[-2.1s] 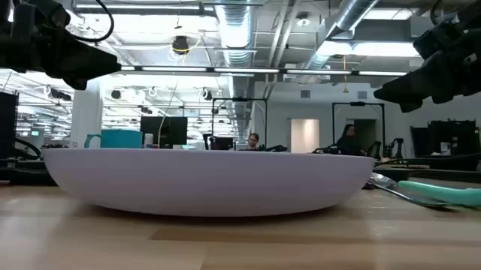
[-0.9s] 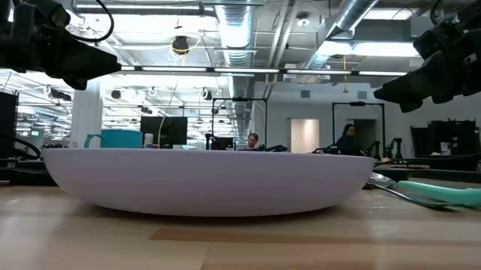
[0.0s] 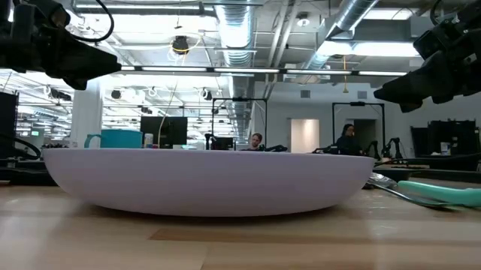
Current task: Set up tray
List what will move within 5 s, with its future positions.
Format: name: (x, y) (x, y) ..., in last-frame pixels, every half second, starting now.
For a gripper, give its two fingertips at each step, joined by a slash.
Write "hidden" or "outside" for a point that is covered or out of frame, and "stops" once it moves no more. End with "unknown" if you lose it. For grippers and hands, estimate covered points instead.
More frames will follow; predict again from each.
robot's left gripper: (120, 67)/(116, 62) (120, 67)/(116, 62) (120, 67)/(116, 62) (120, 67)/(116, 62) (120, 67)/(116, 61) (121, 68)/(117, 63) (121, 71)/(120, 67) (116, 60)/(111, 53) (113, 66)/(107, 62) (124, 87)/(115, 86) (128, 82)/(122, 79)
robot's right gripper: (383, 91)/(375, 96) (383, 91)/(375, 96) (383, 91)/(375, 97) (383, 91)/(375, 97) (383, 91)/(375, 96) (382, 89)/(374, 94) (379, 56)/(371, 65) (377, 53)/(369, 63) (360, 62)/(356, 70) (357, 63)/(345, 71) (335, 77)/(327, 84)

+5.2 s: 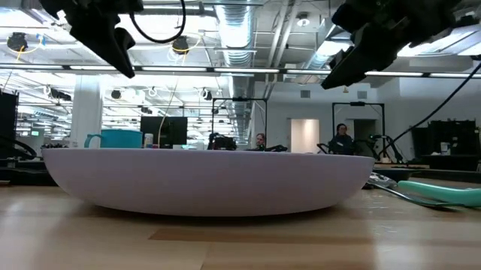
robot's left gripper: (132, 76)/(127, 72) (119, 88)/(118, 88) (123, 93)/(122, 93) (119, 123)/(120, 124) (118, 124)/(120, 127) (118, 123)/(120, 127) (122, 125)/(125, 128) (124, 125)/(127, 128) (124, 125)/(127, 128) (120, 133)/(122, 137) (119, 135)/(121, 138)

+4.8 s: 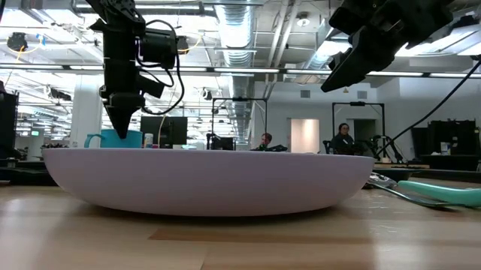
teal mug: (119, 153) (116, 153) (113, 153) (111, 153) (114, 145) (141, 132) (182, 117) (200, 123) (211, 132) (212, 141) (213, 142)
robot's left gripper: (120, 135)/(122, 138) (119, 138)/(121, 141) (109, 154)/(110, 159) (109, 154)/(109, 158) (108, 152)/(108, 152) (130, 136)/(130, 136) (165, 120)/(164, 120) (189, 115)/(189, 115) (198, 136)/(198, 136) (194, 143)/(194, 143) (198, 143)/(198, 143)

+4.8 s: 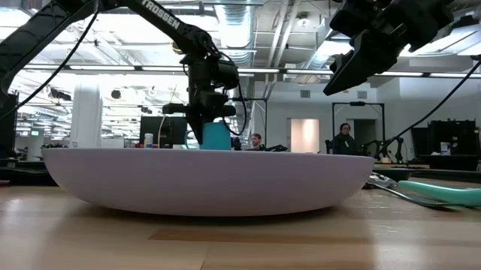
teal mug: (213, 140) (213, 144) (213, 147) (213, 151) stops
robot's left gripper: (200, 143)/(200, 143) (196, 143)/(196, 143) (200, 143)/(200, 143) (196, 152)/(196, 152) (198, 153)/(197, 153) (200, 153)/(199, 153) (200, 152)/(199, 153) (200, 152)/(199, 152) (201, 152)/(199, 152) (205, 151)/(194, 152) (204, 150)/(193, 152)

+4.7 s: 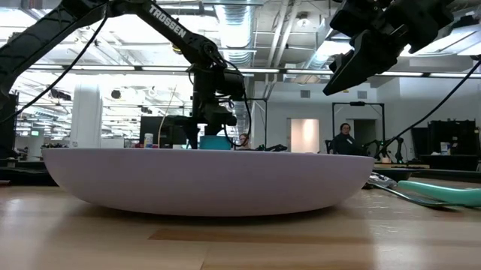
robot's left gripper: (205, 151)/(194, 152) (204, 150)/(193, 152) (204, 150)/(193, 151) (214, 139)/(203, 140) (201, 126)/(191, 127) (207, 96)/(199, 96) (178, 98)/(175, 89) (154, 88)/(153, 79) (139, 122)/(146, 113) (141, 143)/(148, 133) (142, 151)/(149, 142)
robot's right gripper: (334, 88)/(326, 93) (334, 88)/(326, 93) (334, 88)/(326, 93) (334, 88)/(326, 93) (334, 88)/(326, 93) (338, 92)/(330, 97) (343, 97)/(337, 104) (336, 90)/(328, 96) (329, 81)/(321, 88) stops

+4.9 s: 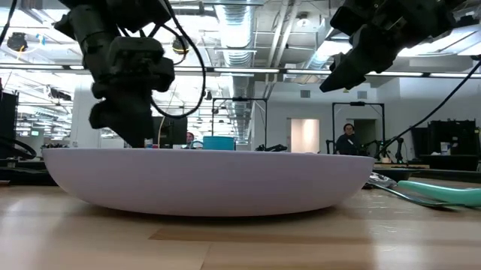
lilac plate: (208, 181) (208, 181) (208, 181) (208, 181) (208, 181) (208, 181) (208, 181) (208, 167) (208, 150) (206, 146) (207, 166)
robot's left gripper: (143, 149)/(150, 140) (140, 159)/(146, 150) (142, 161)/(146, 152) (141, 159)/(144, 149) (163, 92)/(153, 86) (162, 64)/(135, 72) (145, 103)/(113, 112) (127, 129)/(93, 136) (133, 153)/(98, 159) (134, 156)/(99, 162) (137, 149)/(103, 155)

